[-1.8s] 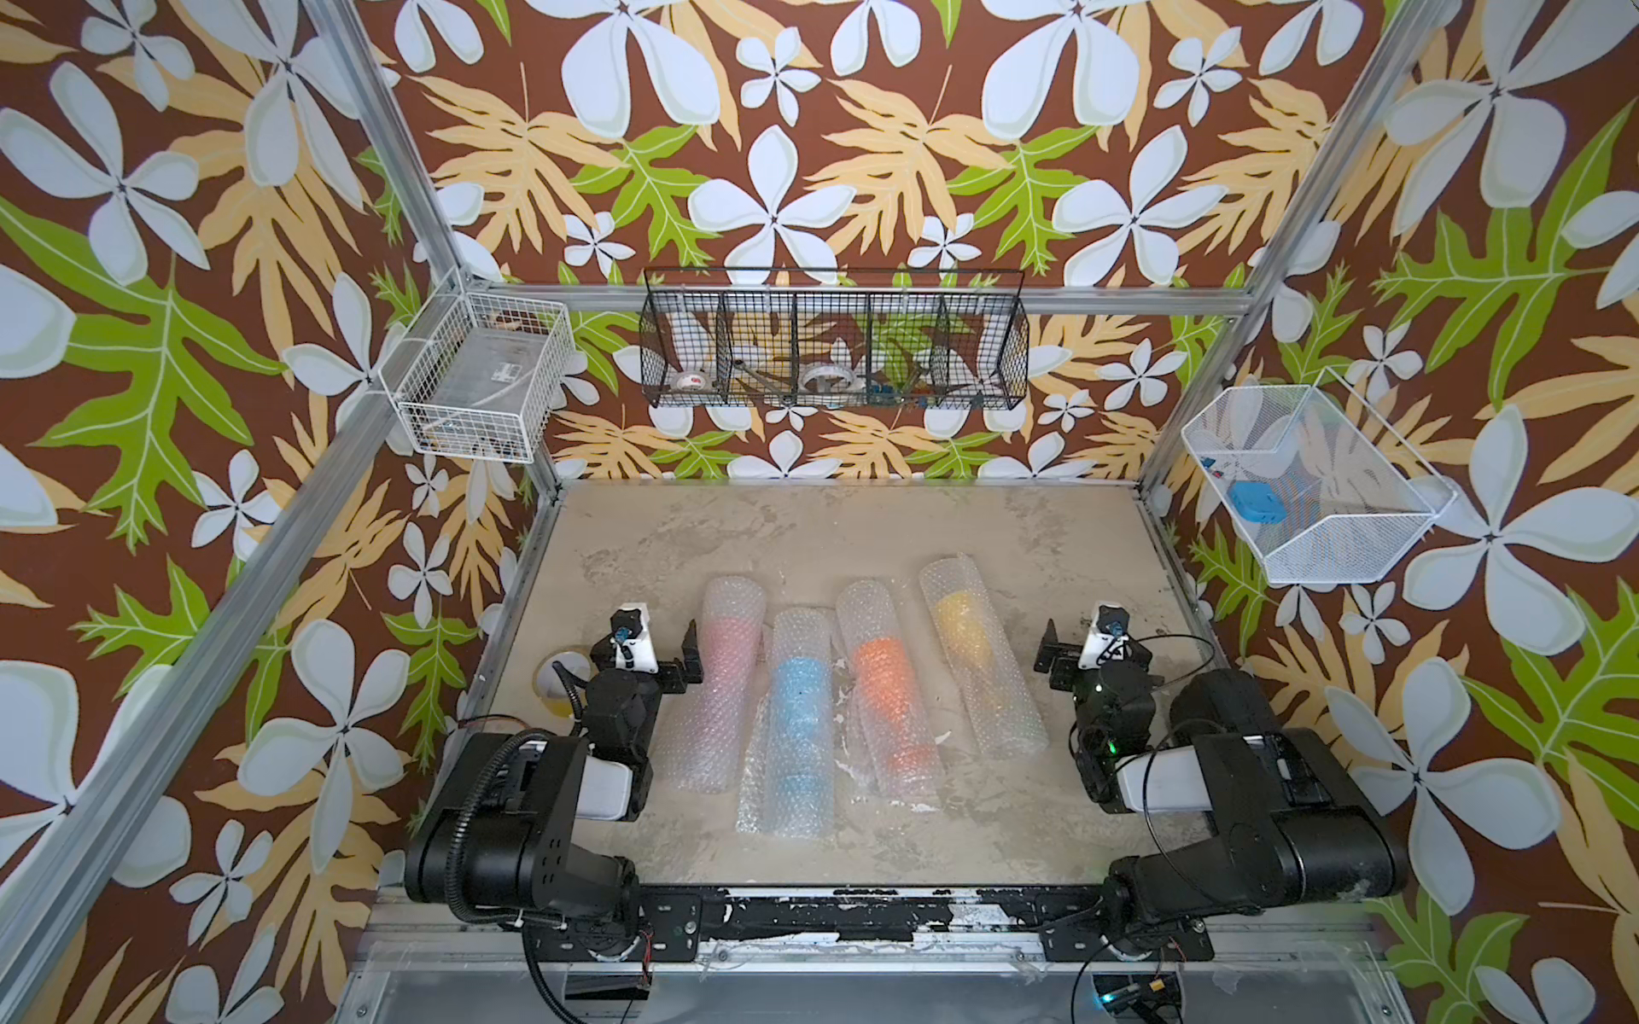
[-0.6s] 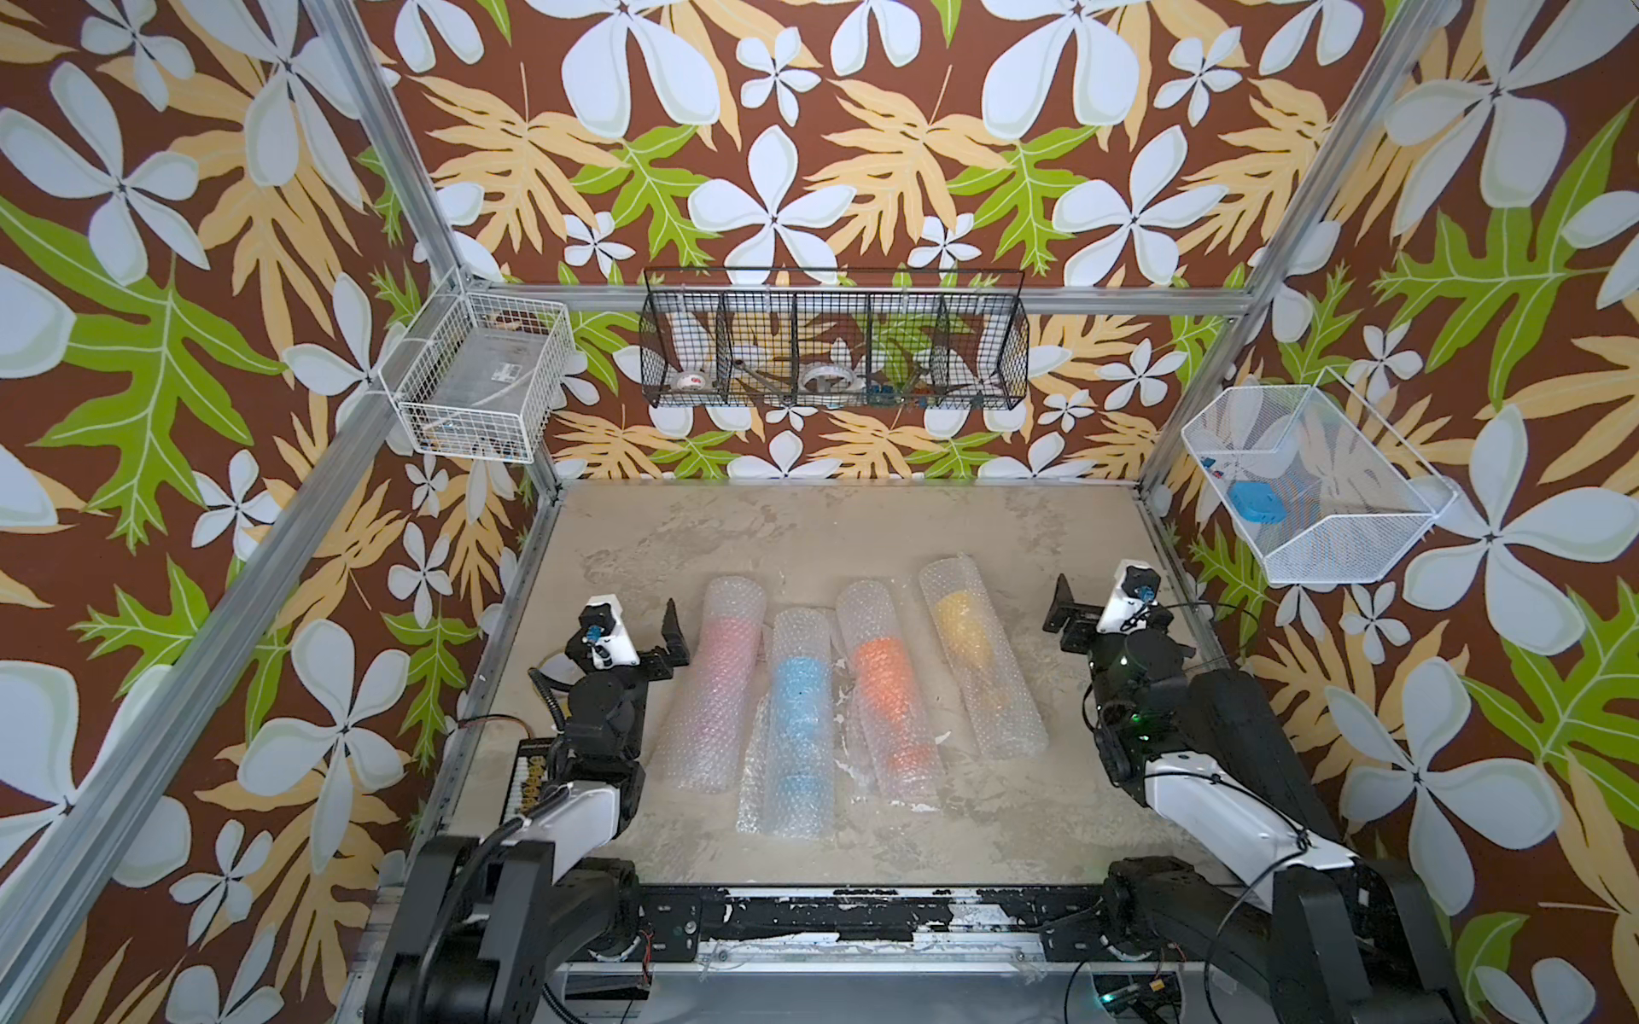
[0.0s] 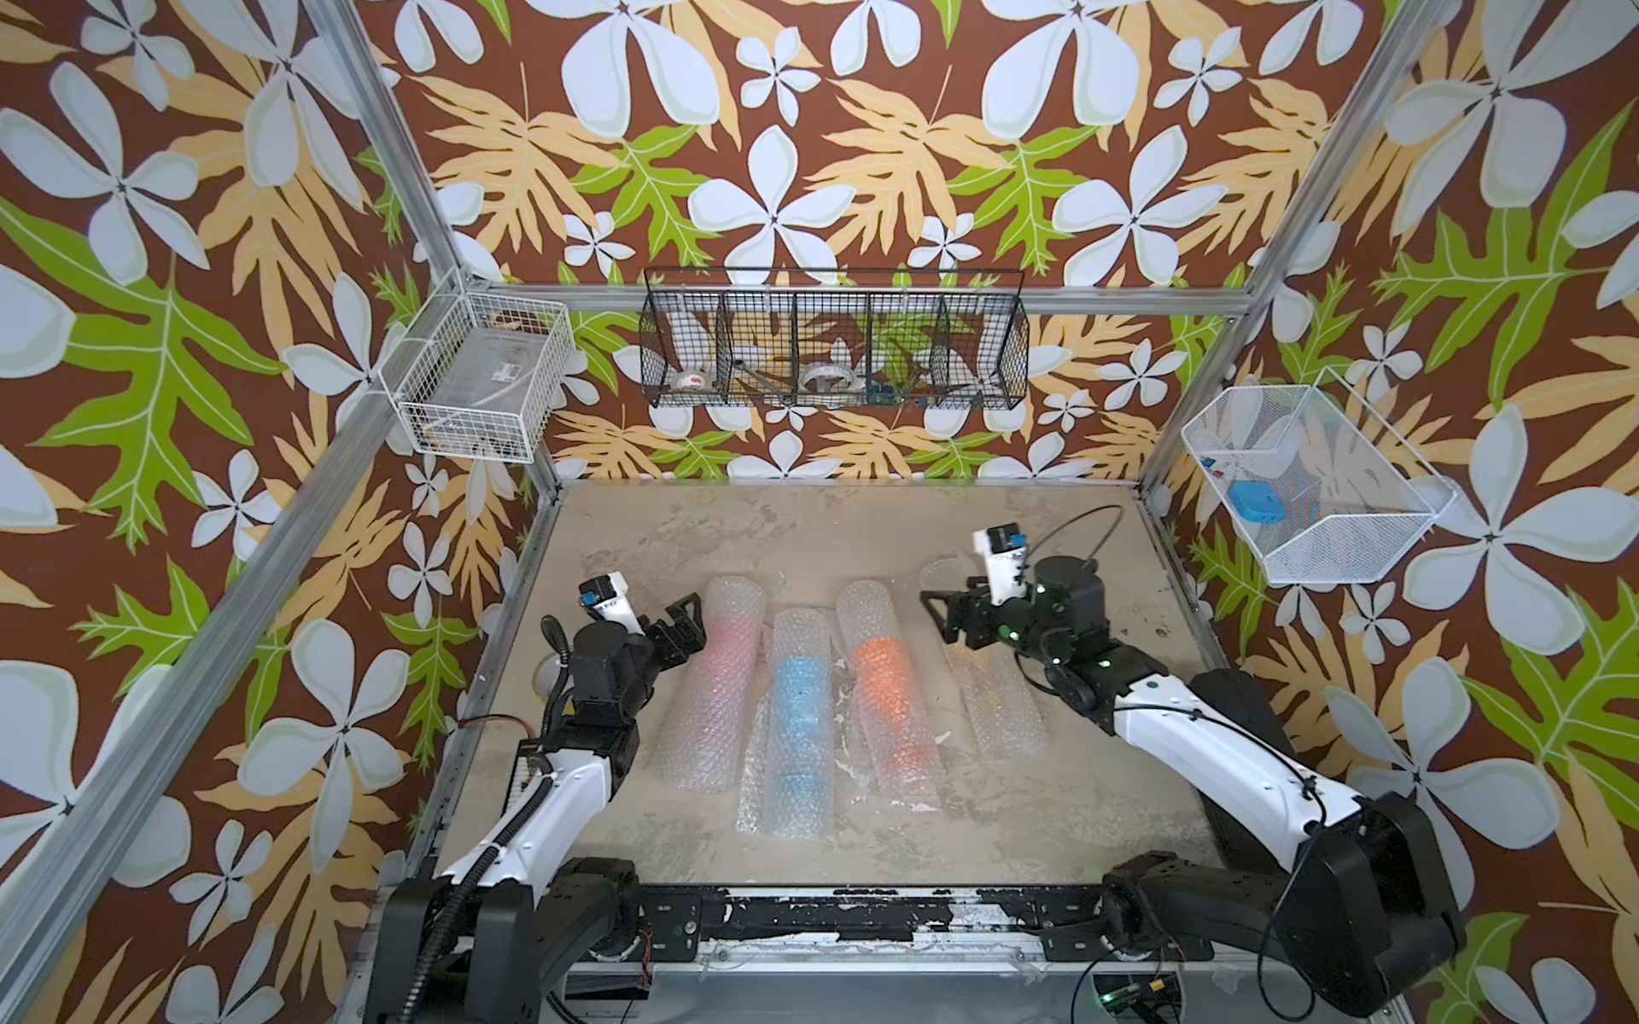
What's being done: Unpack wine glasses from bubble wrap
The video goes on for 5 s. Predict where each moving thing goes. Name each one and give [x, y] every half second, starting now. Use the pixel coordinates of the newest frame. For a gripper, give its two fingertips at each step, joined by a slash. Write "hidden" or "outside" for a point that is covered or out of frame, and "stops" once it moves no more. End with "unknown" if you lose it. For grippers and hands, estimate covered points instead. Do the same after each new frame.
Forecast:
red wine glass: [722, 678] [722, 678] [722, 678] [746, 698] [770, 713] [792, 722] [814, 732] [828, 737] [831, 737] stops
clear bubble wrap sheet: [720, 681] [720, 681] [720, 681] [744, 700] [767, 716] [789, 726] [811, 736] [825, 742] [829, 742] stops
bubble-wrapped blue glass: [796, 719] [796, 719] [802, 714] [928, 693] [1004, 681] stops
bubble-wrapped orange glass: [889, 691] [889, 691] [889, 691] [999, 669] [1065, 655] stops
bubble-wrapped yellow glass: [978, 655] [978, 655] [978, 655] [1065, 643] [1117, 635] stops
robot's left gripper: [646, 618]/[694, 598] [655, 656]/[697, 630] [666, 663]/[703, 635] [715, 680]/[749, 657] [766, 699]/[799, 678] [757, 673]/[792, 654] [765, 696]/[795, 683] [784, 704]/[811, 699] [800, 704]/[828, 701] [814, 711]/[841, 712] [834, 710]/[850, 712]
robot's right gripper: [925, 594]/[969, 582] [733, 719]/[760, 688] [744, 720]/[773, 695] [863, 685]/[897, 670] [915, 662]/[951, 651] [849, 715]/[880, 697] [838, 708]/[868, 693] [848, 695]/[874, 680] [845, 735]/[869, 721] [864, 732]/[890, 718] [869, 727]/[895, 713]

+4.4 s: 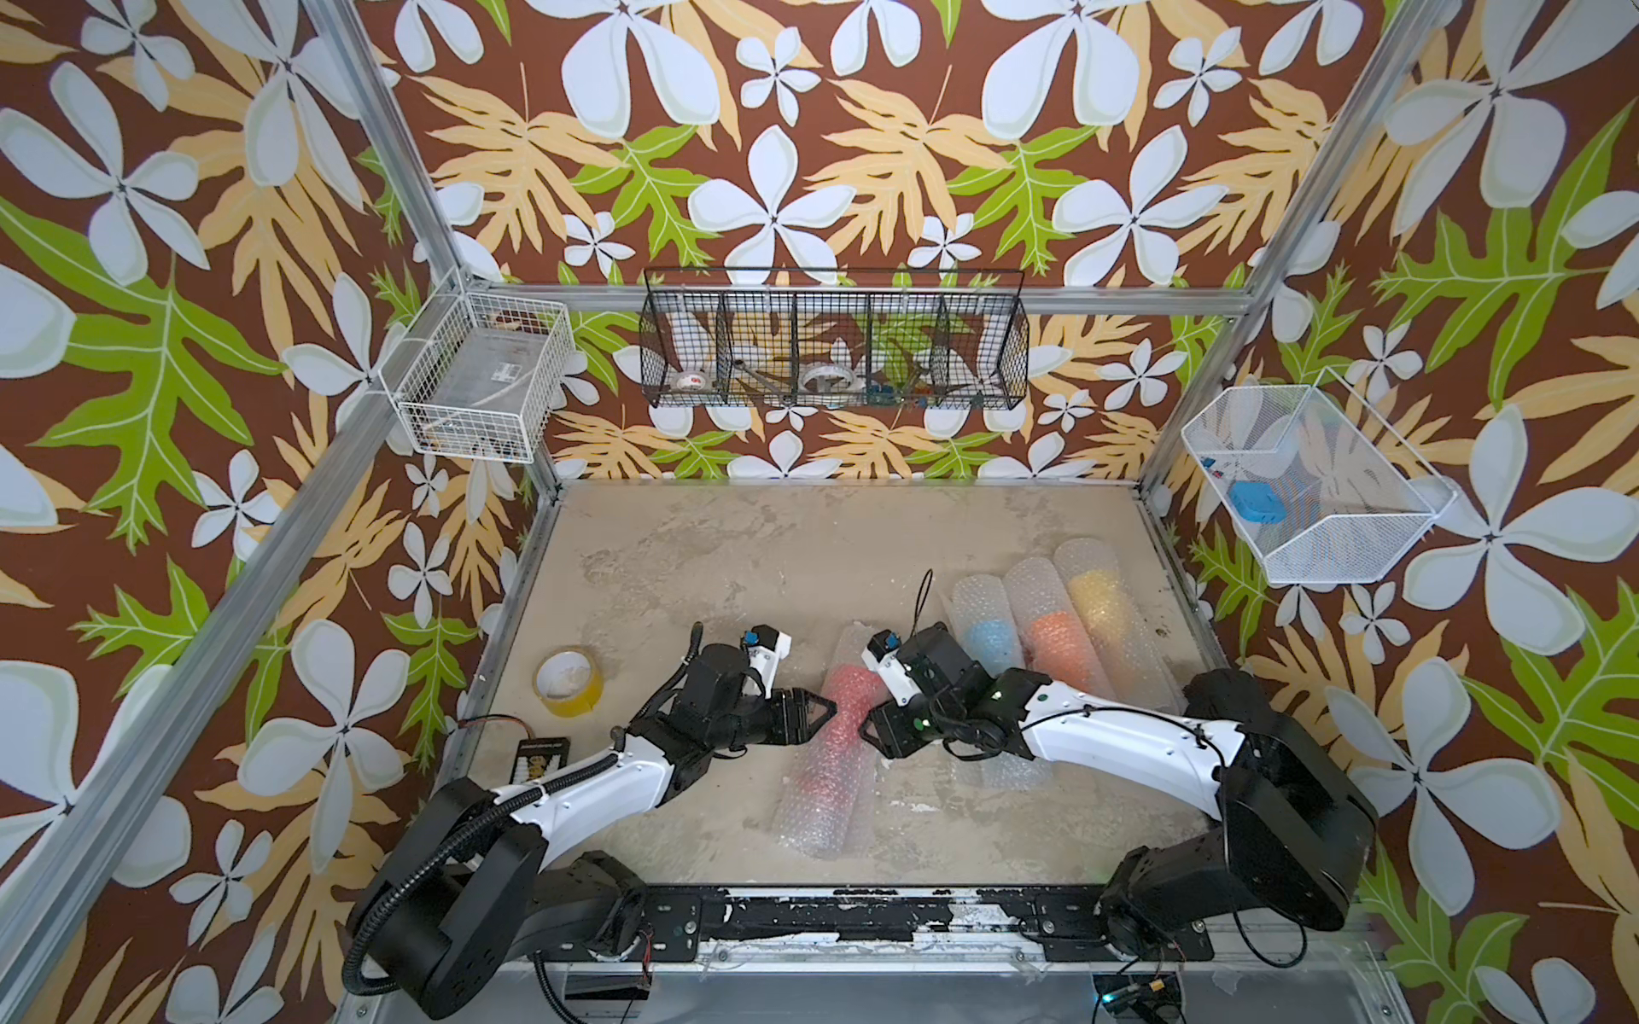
robot's right gripper: [860, 733]/[886, 719] [866, 728]/[892, 715] [877, 728]/[903, 714] [869, 732]/[894, 720] [870, 730]/[894, 720] [869, 728]/[891, 718] [862, 722]/[871, 718] [867, 709]/[868, 708] stops

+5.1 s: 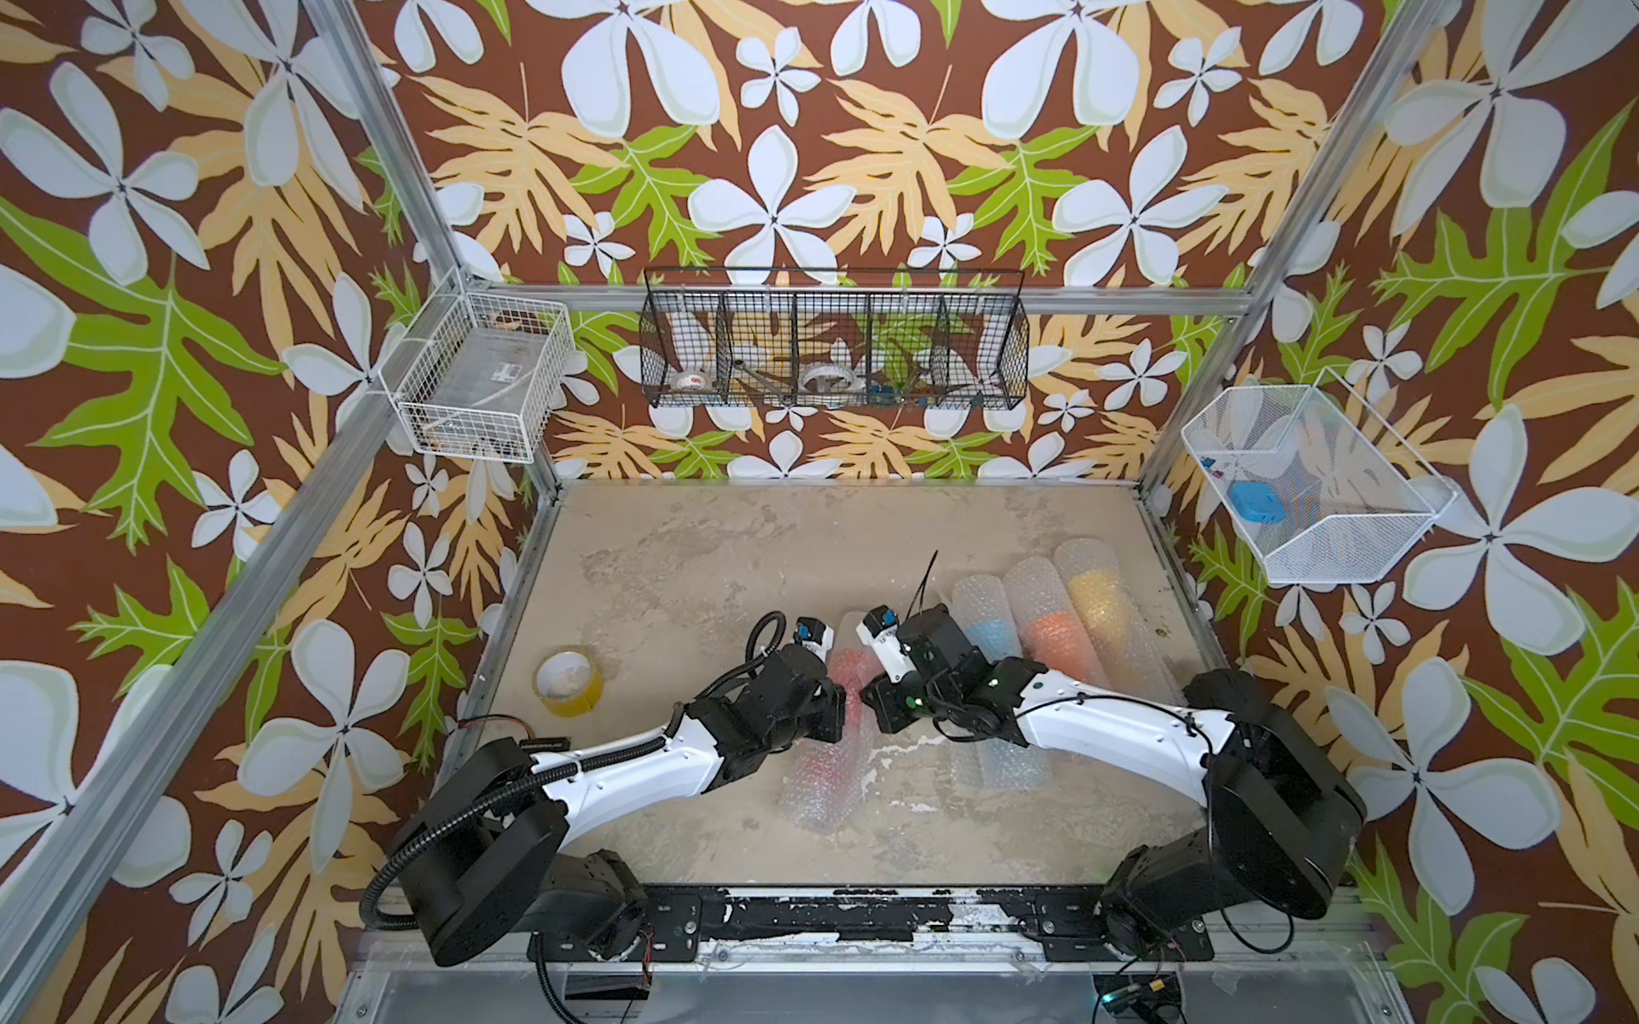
red wine glass: [835, 714] [832, 714] [830, 714] [830, 716] [832, 717] [832, 714] [832, 712] [830, 712] [827, 712] [815, 701] [781, 644]
clear bubble wrap sheet: [832, 722] [832, 722] [832, 722] [832, 724] [834, 724] [835, 722] [836, 719] [840, 718] [845, 717] [841, 709] [801, 653]
robot's left gripper: [838, 696]/[844, 697] [836, 696]/[838, 696] [834, 697]/[835, 698] [831, 702]/[833, 702] [831, 701]/[833, 701] [827, 697]/[829, 698] [825, 695]/[827, 695] [822, 695]/[824, 695] [804, 703]/[805, 704] [785, 693]/[787, 693] [753, 647]/[754, 647]
robot's right gripper: [861, 698]/[863, 697] [860, 700]/[863, 698] [863, 698]/[866, 697] [866, 693]/[868, 692] [871, 688]/[872, 687] [874, 683]/[875, 683] [875, 679]/[876, 679] [875, 676]/[876, 676] [881, 673]/[883, 673] [877, 670]/[878, 669] [827, 616]/[828, 616]

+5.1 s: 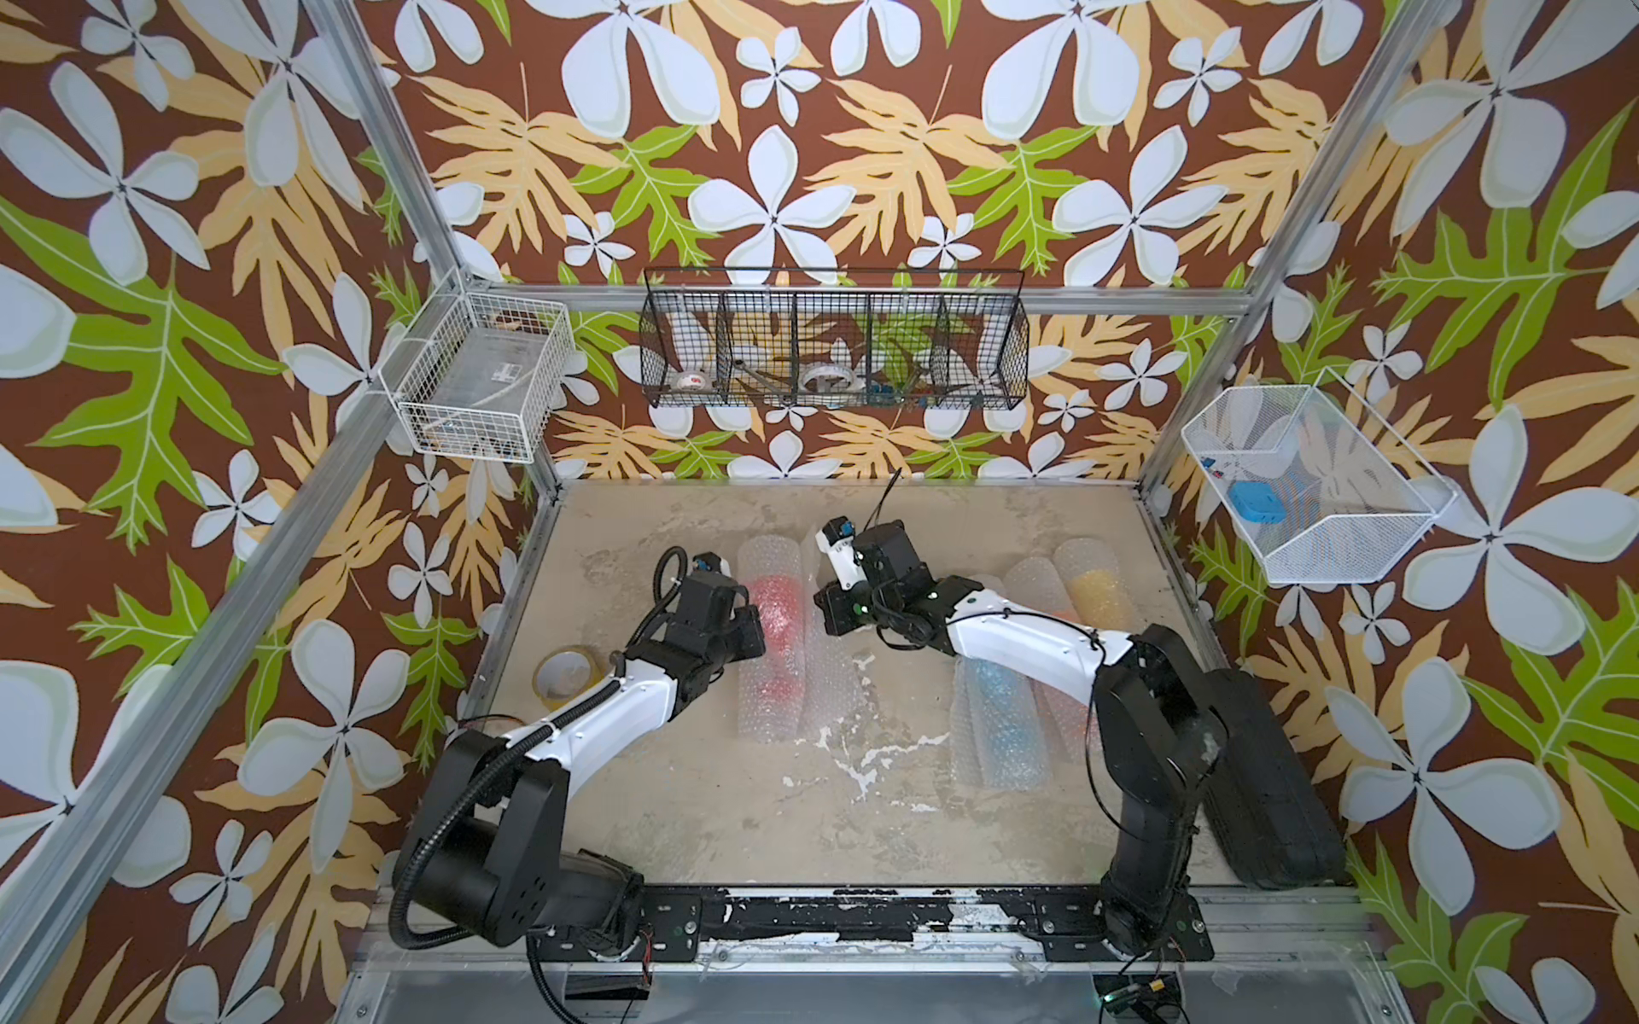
red wine glass: [773, 630] [761, 579] [754, 549] [760, 555] [760, 559] [751, 562] [743, 563] [730, 566] [730, 566] [746, 579] [752, 580]
clear bubble wrap sheet: [791, 640] [775, 586] [772, 554] [767, 561] [756, 571] [740, 585] [725, 599] [717, 609] [720, 609] [742, 611] [744, 607]
robot's left gripper: [748, 625]/[750, 625] [732, 548]/[734, 548] [727, 538]/[732, 536] [716, 536]/[741, 527] [692, 541]/[730, 526] [682, 546]/[719, 530] [669, 564]/[704, 545] [674, 592]/[709, 571] [681, 610]/[713, 592] [687, 578]/[717, 562] [700, 560]/[728, 546]
robot's right gripper: [816, 600]/[817, 600] [790, 532]/[791, 532] [804, 521]/[805, 521] [799, 548]/[819, 545] [802, 569]/[822, 566] [750, 573]/[769, 567] [702, 594]/[719, 588] [753, 576]/[771, 573] [769, 602]/[788, 598] [803, 618]/[821, 615] [794, 631]/[813, 628]

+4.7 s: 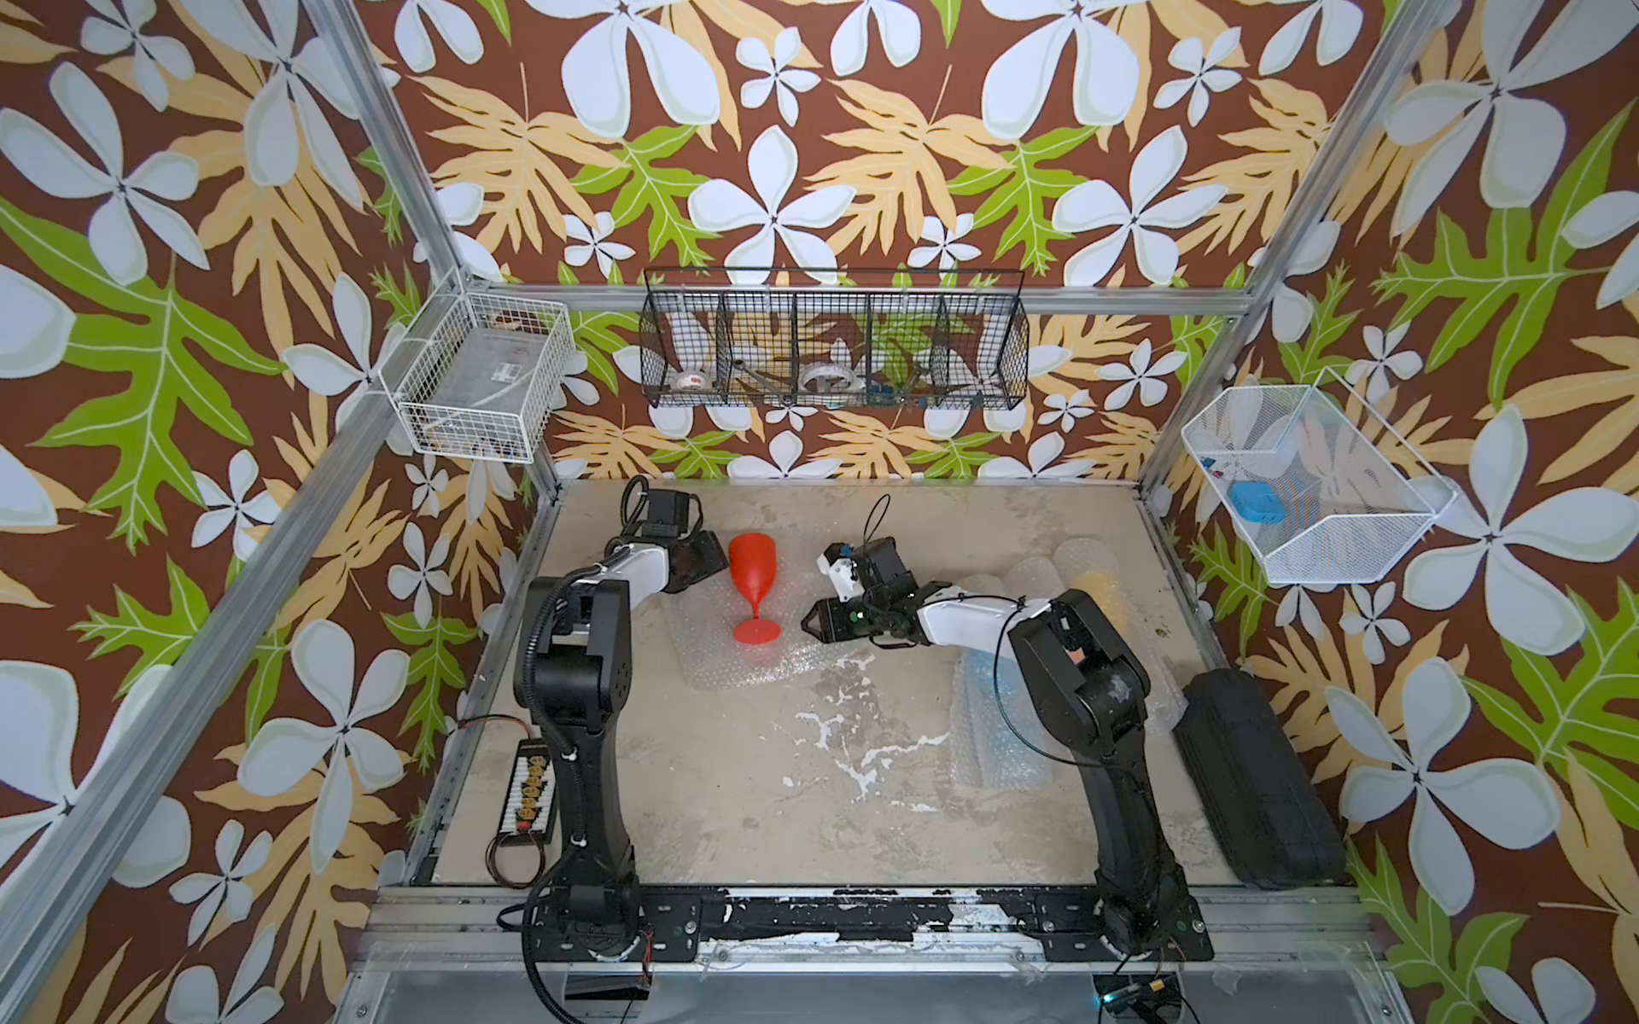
red wine glass: [753, 584] [751, 578] [748, 572] [741, 563] [732, 554] [724, 545] stops
clear bubble wrap sheet: [750, 612] [740, 604] [729, 596] [724, 586] [720, 575] [715, 565] [711, 566] [706, 570] stops
robot's left gripper: [694, 571]/[723, 556] [703, 548]/[731, 534] [671, 546]/[702, 530] [663, 552]/[695, 536] [678, 590]/[705, 573] [662, 566]/[687, 548] [645, 557]/[669, 538] [641, 577]/[668, 554] [602, 574]/[631, 549] stops
robot's right gripper: [802, 628]/[821, 625] [786, 627]/[805, 624] [790, 621]/[809, 618] [788, 618]/[807, 615] [780, 613]/[798, 609] [755, 581]/[773, 577] [751, 570]/[769, 567] [766, 586]/[786, 582] [800, 612]/[823, 608] [786, 612]/[801, 612] [770, 600]/[777, 600]

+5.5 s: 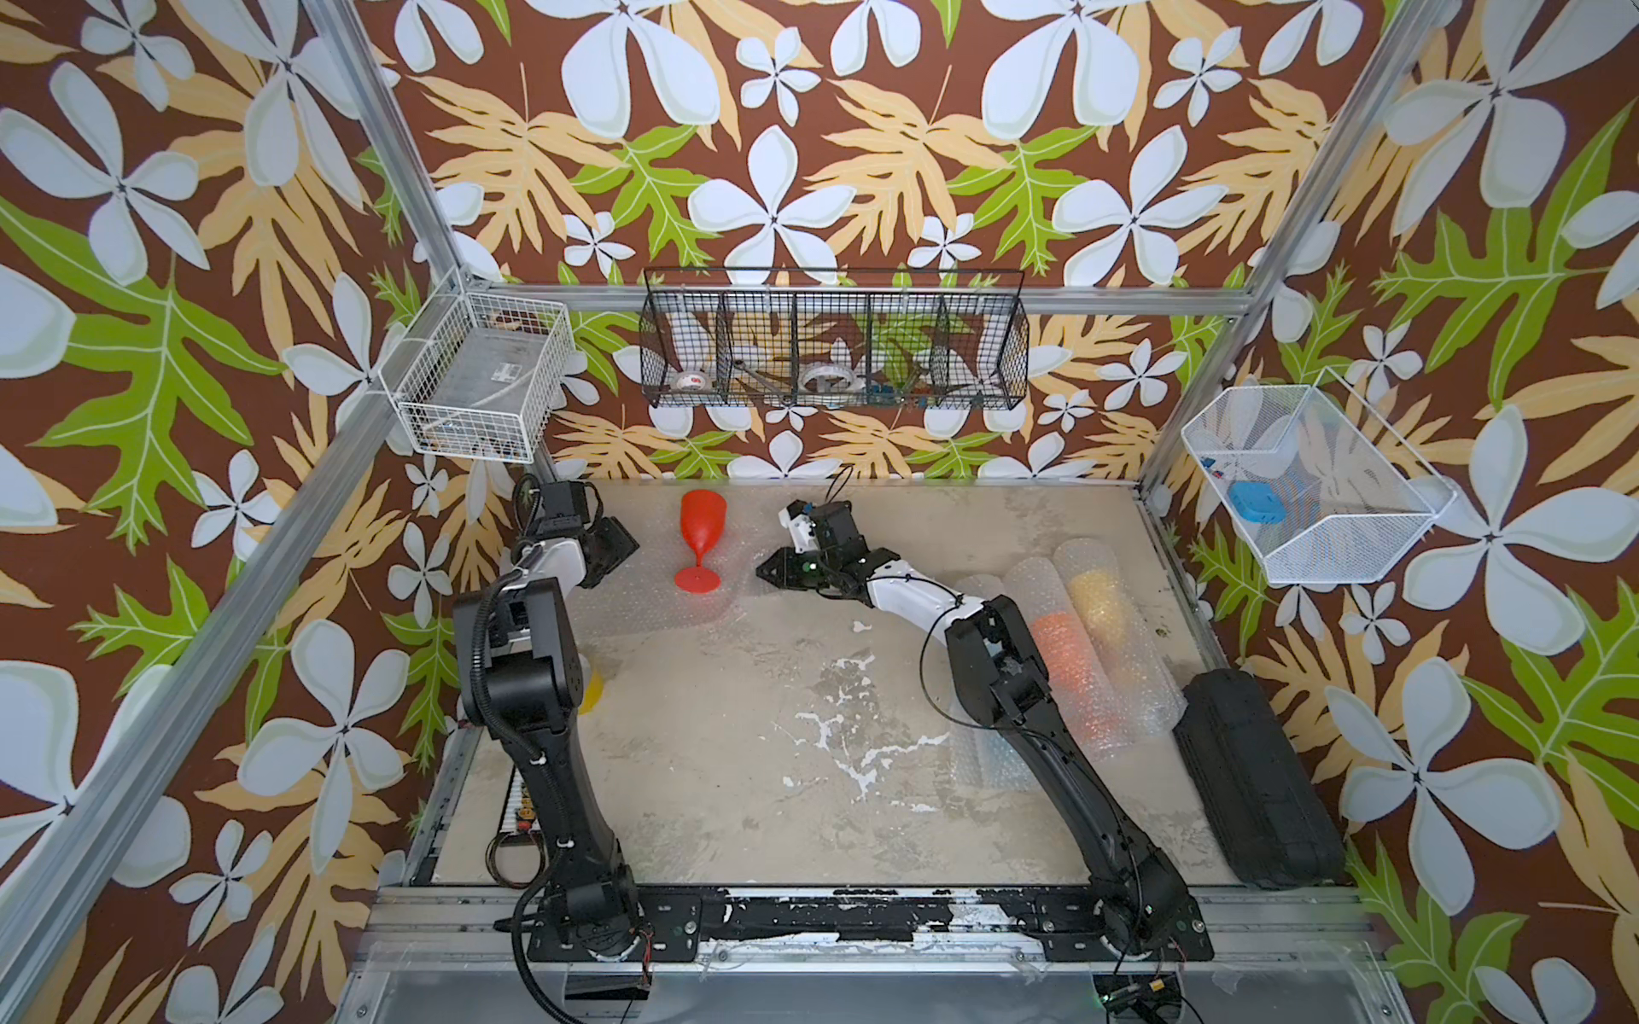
red wine glass: [699, 538] [684, 535] [685, 534] [686, 533] [686, 532] [686, 530] [685, 525] [682, 521] [681, 510] [696, 531] [725, 568]
clear bubble wrap sheet: [676, 561] [671, 553] [689, 554] [706, 555] stops
robot's left gripper: [605, 563]/[631, 540] [616, 554]/[644, 531] [647, 545]/[677, 525] [654, 524]/[690, 510] [665, 521]/[707, 511] [667, 519]/[709, 511] [668, 519]/[710, 511] [668, 533]/[705, 525] [665, 523]/[696, 516] [683, 543]/[714, 536] [732, 586]/[764, 588]
robot's right gripper: [756, 575]/[763, 575] [737, 579]/[743, 580] [744, 577]/[761, 578] [773, 586]/[796, 583] [790, 600]/[816, 594] [789, 601]/[821, 593] [789, 601]/[821, 593] [788, 599]/[820, 592] [789, 601]/[820, 594] [791, 590]/[823, 581] [814, 533]/[842, 520]

